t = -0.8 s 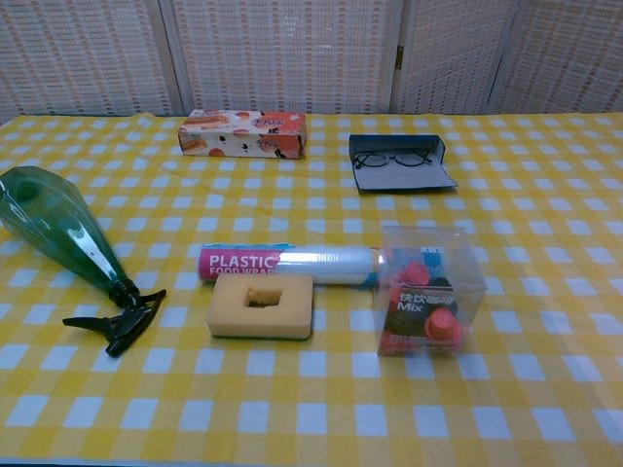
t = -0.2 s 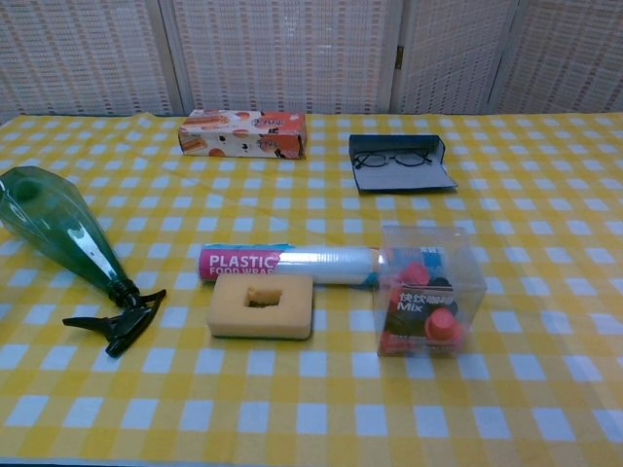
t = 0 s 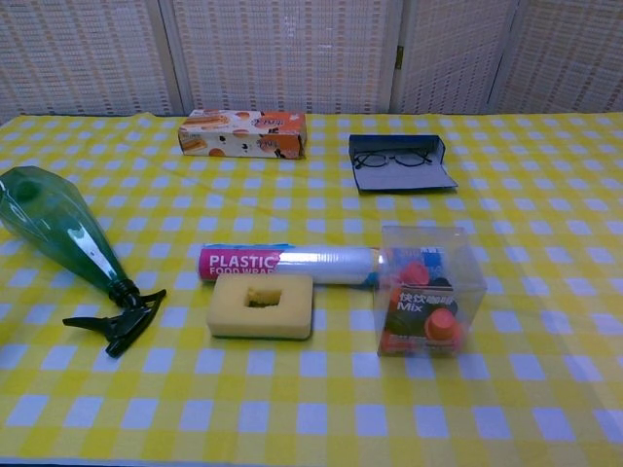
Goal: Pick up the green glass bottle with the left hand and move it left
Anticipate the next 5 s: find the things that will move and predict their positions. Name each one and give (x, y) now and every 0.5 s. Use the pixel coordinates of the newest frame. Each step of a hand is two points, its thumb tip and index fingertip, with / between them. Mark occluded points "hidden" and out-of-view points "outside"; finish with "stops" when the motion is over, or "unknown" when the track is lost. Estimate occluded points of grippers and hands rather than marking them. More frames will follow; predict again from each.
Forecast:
green spray bottle with black trigger: (68, 241) (68, 241) (68, 241) (69, 241) (67, 242) (56, 200) (46, 155) (37, 158) (31, 173) stops
left five-fingered robot hand: outside (1, 295)/(56, 224) (35, 290)/(96, 233) (66, 296)/(116, 249) (91, 298)/(122, 264) (68, 245)/(96, 208) outside outside outside outside outside

